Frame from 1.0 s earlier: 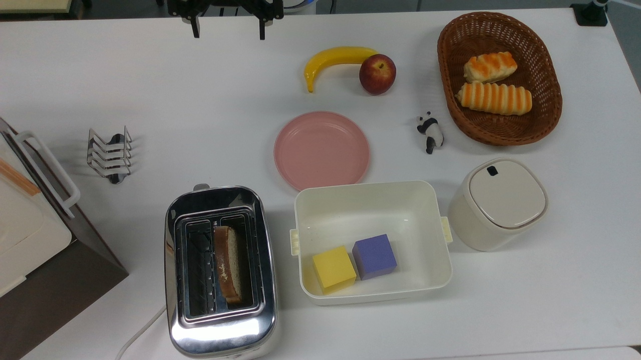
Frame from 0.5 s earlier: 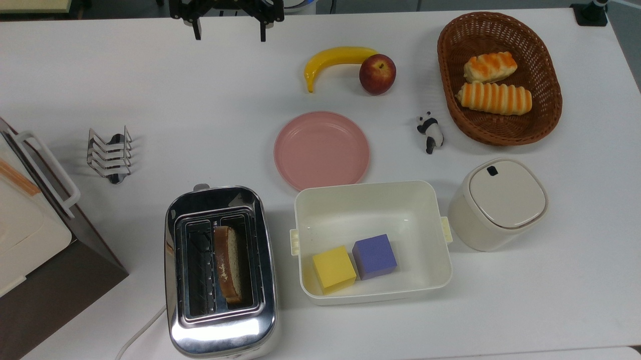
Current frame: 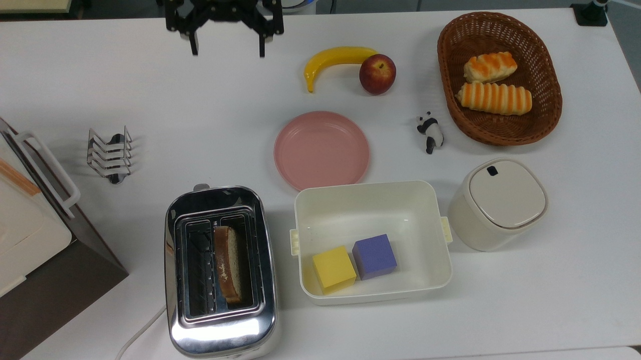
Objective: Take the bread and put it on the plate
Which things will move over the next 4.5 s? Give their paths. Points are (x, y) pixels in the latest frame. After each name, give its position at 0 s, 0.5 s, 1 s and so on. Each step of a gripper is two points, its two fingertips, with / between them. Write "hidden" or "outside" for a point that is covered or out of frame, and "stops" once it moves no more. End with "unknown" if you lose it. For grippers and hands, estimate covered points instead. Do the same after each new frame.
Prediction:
slice of bread: (228, 264) (228, 264) (228, 264) (229, 265) (223, 244) (236, 169) (290, 120) (321, 111) (334, 140) (317, 157)
gripper: (199, 51)/(259, 53) (202, 126)/(261, 127) (203, 208)/(262, 208) (222, 247)/(244, 247) (215, 231)/(224, 231) (221, 144)/(229, 144) (284, 106)/(291, 105) (314, 100)/(320, 97) (324, 128)/(342, 118) (281, 135)/(323, 114)

